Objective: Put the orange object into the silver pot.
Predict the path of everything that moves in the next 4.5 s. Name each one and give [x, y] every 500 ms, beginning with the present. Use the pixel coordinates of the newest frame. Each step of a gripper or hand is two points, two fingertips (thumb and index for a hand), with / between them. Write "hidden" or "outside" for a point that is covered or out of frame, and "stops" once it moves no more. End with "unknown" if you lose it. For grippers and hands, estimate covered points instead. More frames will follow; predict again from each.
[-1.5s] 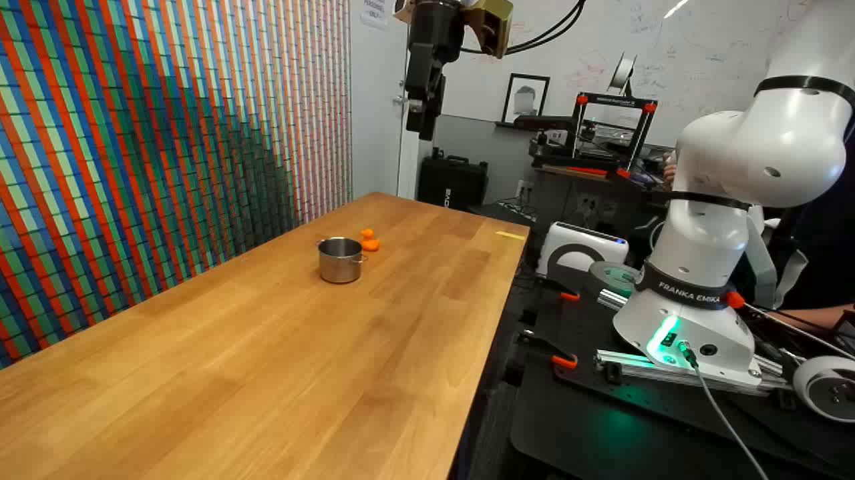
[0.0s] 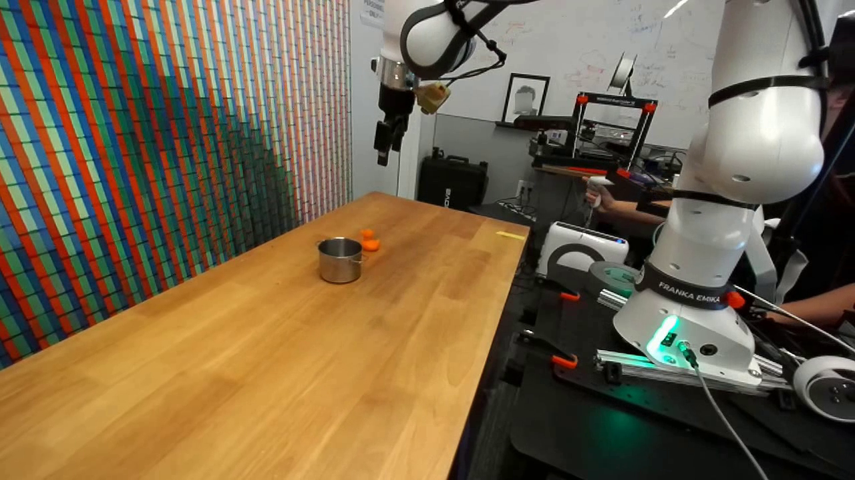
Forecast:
orange rubber duck: [369, 241] [369, 241] [369, 241] [369, 241] [369, 241] [356, 227] [346, 200] [345, 241] [345, 259] [346, 259]
human hand: [594, 188]/[585, 196] [578, 200]/[567, 207] [573, 204]/[562, 211] [571, 205]/[560, 213] [569, 207]/[558, 215] [601, 181]/[591, 186] [594, 191]/[583, 200] [590, 183]/[578, 192] [605, 160]/[593, 168] [637, 140]/[622, 150]
gripper: [395, 151]/[383, 165] [397, 195]/[385, 211] [391, 220]/[376, 236] [380, 241]/[367, 254] [373, 243]/[366, 250] [361, 231]/[352, 238] [352, 205]/[342, 210] [345, 226]/[332, 232] [352, 210]/[329, 220] [353, 156]/[333, 162]

